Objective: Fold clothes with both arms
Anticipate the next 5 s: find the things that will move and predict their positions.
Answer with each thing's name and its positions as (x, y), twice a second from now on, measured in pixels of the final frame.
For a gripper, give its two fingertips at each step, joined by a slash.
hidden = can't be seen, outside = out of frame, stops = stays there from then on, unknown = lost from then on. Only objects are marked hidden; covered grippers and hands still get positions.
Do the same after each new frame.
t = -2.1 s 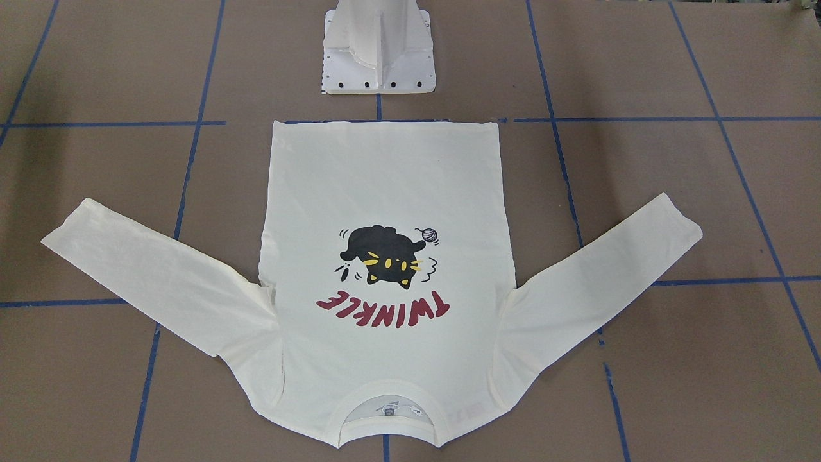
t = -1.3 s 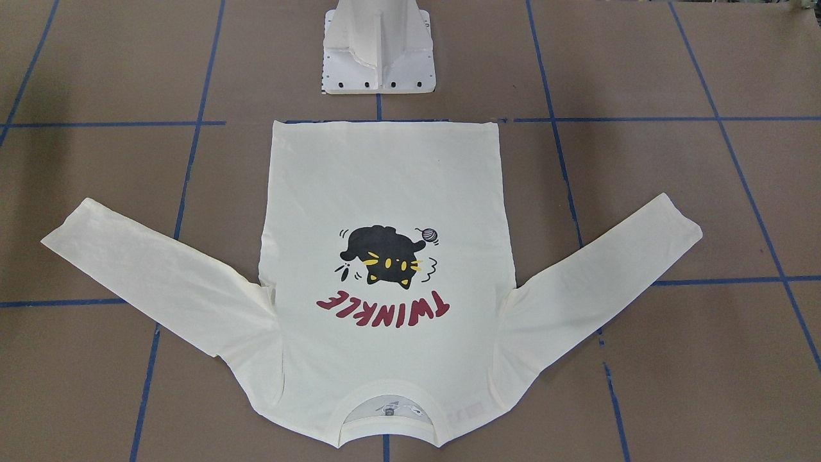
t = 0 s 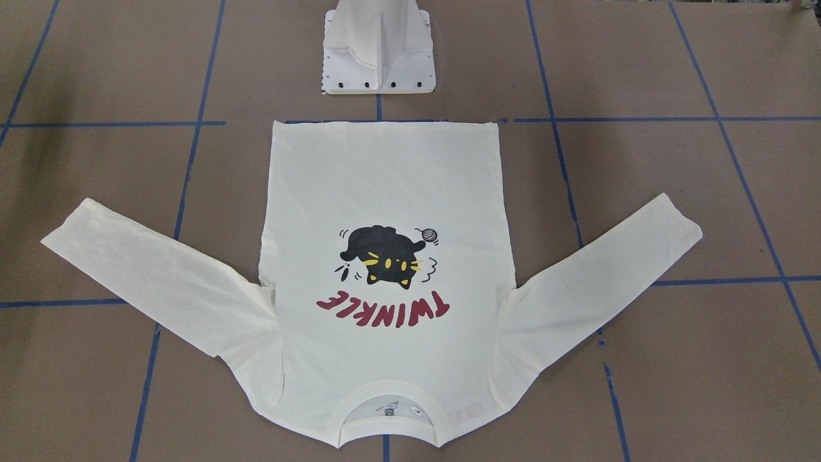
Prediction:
white long-sleeve shirt with cat print: (384, 280) (384, 280) (384, 280) (384, 280) (384, 280) (386, 280) (396, 281) (406, 282) (412, 282) stops
robot's right gripper: outside (38, 224)/(4, 233) (64, 237)/(32, 244) (66, 237)/(36, 243) (58, 241)/(56, 242) (65, 238)/(65, 238) (107, 237)/(106, 237) (216, 256)/(215, 256) (410, 278)/(409, 278) (492, 283)/(491, 283) (537, 280)/(499, 276)

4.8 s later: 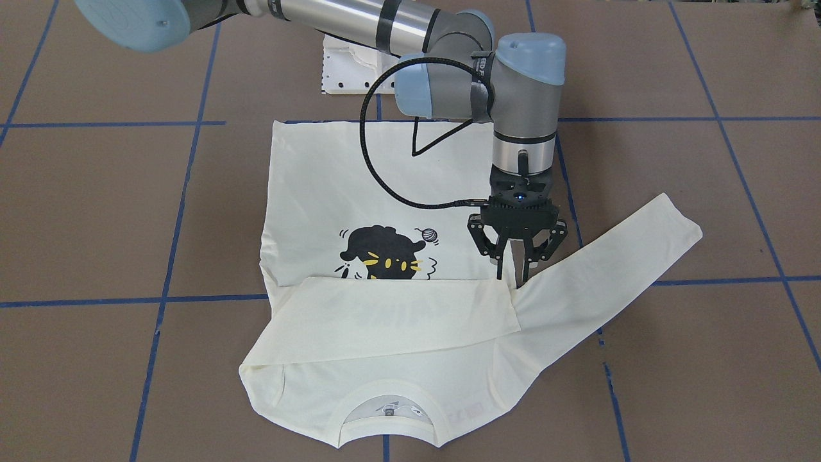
robot's left gripper: outside outside outside/(798, 147) (768, 187)/(720, 160) (733, 193)/(688, 172) (704, 198)/(666, 180) (687, 209)/(652, 191) (680, 215)/(649, 198) (665, 209)/(663, 208) (672, 222)/(672, 221) (646, 266)/(645, 266)
robot's right gripper: (520, 280)/(502, 278) (534, 290)/(472, 284) (404, 293)/(337, 291) (194, 278)/(125, 291) (14, 232)/outside outside outside stops

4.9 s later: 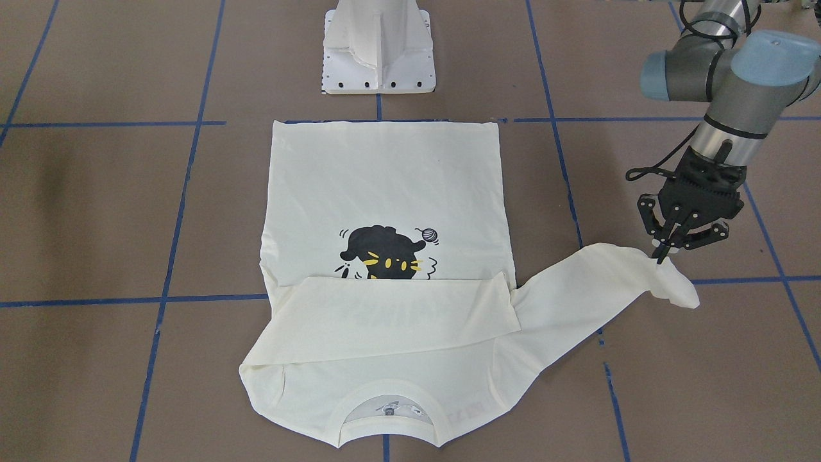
white long-sleeve shirt with cat print: (414, 282) (398, 282) (389, 281) stops
robot's left gripper: (656, 261)/(655, 260) (535, 281)/(534, 281) (330, 276)/(329, 276) (294, 265)/(285, 264) (317, 262)/(268, 252) (374, 229)/(318, 210) (451, 209)/(395, 183) (483, 191)/(427, 160) (568, 182)/(510, 146) (590, 183)/(532, 146) (591, 183)/(532, 146)
robot's right gripper: outside outside outside outside outside outside (155, 249)/(94, 261) (276, 280)/(222, 289) (334, 289)/(287, 294) (341, 290)/(303, 293) (325, 291)/(291, 295)

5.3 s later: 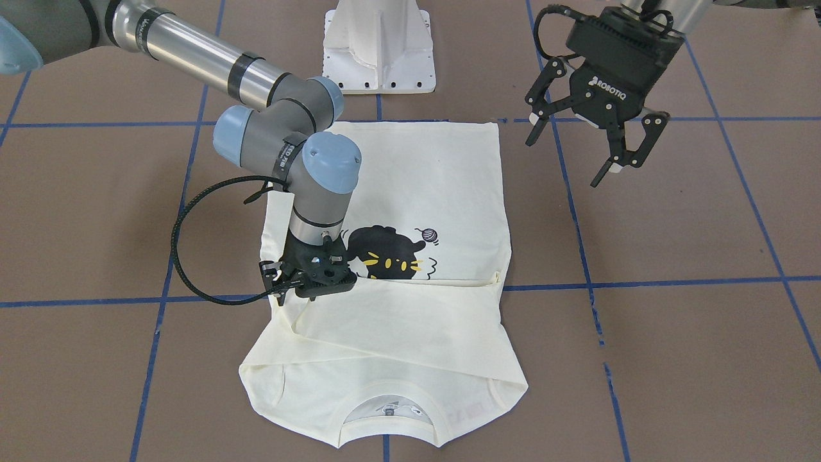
robot's left gripper: (591, 184)/(532, 147) (590, 184)/(531, 147) (593, 185)/(533, 151) (575, 170)/(519, 147) (530, 150)/(484, 136) (501, 132)/(475, 130) (501, 128)/(477, 128) (503, 131)/(480, 132) (500, 130)/(480, 131) (495, 130)/(483, 131) (486, 129)/(486, 129)
robot's right gripper: (310, 297)/(279, 302) (252, 313)/(229, 319) (261, 308)/(208, 320) (286, 224)/(234, 225) (293, 134)/(253, 134) (282, 107)/(246, 105) stops

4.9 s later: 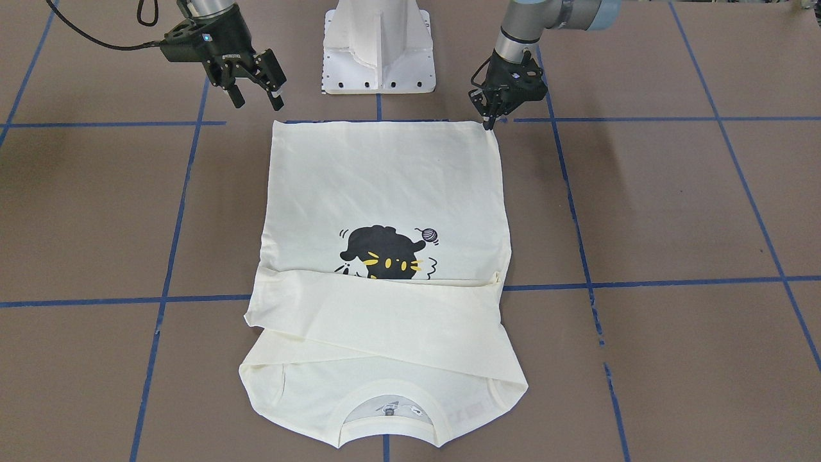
white long-sleeve shirt with cat print: (385, 280) (385, 279) (385, 279) (385, 278) (385, 278) (384, 275) (384, 269) (388, 248) (392, 228) (396, 217) (400, 229)
robot's left gripper: (487, 130)/(486, 130) (480, 123)/(480, 123) (475, 115)/(474, 115) (474, 113)/(473, 113) (475, 113)/(474, 113) (475, 114)/(474, 113) (472, 84)/(472, 84) (488, 1)/(488, 0) (497, 43)/(497, 43) (535, 125)/(534, 125) (528, 209)/(527, 208)
robot's right gripper: (279, 110)/(244, 108) (277, 118)/(249, 113) (277, 120)/(252, 115) (286, 126)/(262, 120) (284, 130)/(270, 127) (276, 131)/(276, 131) (271, 110)/(270, 110) (257, 35)/(256, 35) (267, 59)/(266, 59) (250, 132)/(249, 132) (272, 219)/(271, 219)

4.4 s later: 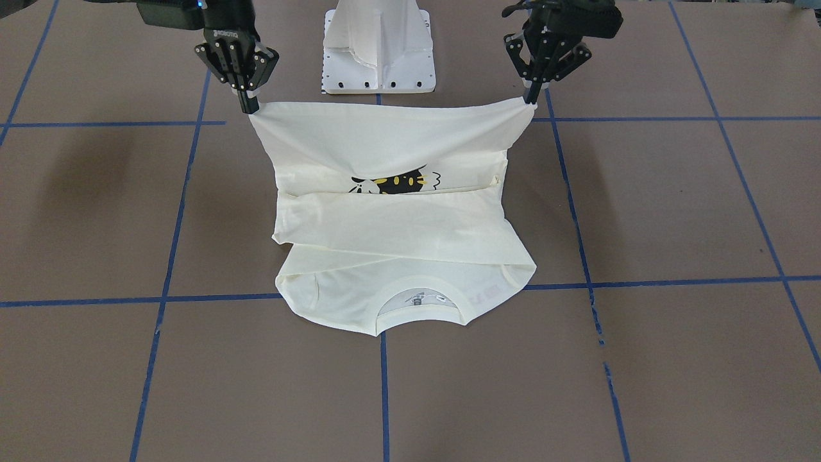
white long-sleeve shirt with cat print: (395, 213) (399, 226) (403, 238) (405, 245) (404, 245) (404, 246) stops
robot's left gripper: (528, 102)/(527, 102) (530, 185)/(529, 185) (534, 253)/(533, 253) (538, 267)/(538, 267) (538, 267)/(537, 267) (546, 265)/(526, 265) (556, 235)/(509, 229) (535, 187)/(495, 179) (517, 175)/(485, 169) (510, 174)/(486, 170) (497, 172)/(496, 172)
robot's right gripper: (255, 111)/(254, 111) (265, 194)/(264, 194) (286, 271)/(285, 270) (279, 292)/(278, 292) (268, 302)/(267, 301) (279, 302)/(264, 297) (282, 285)/(236, 277) (277, 267)/(227, 262) stops

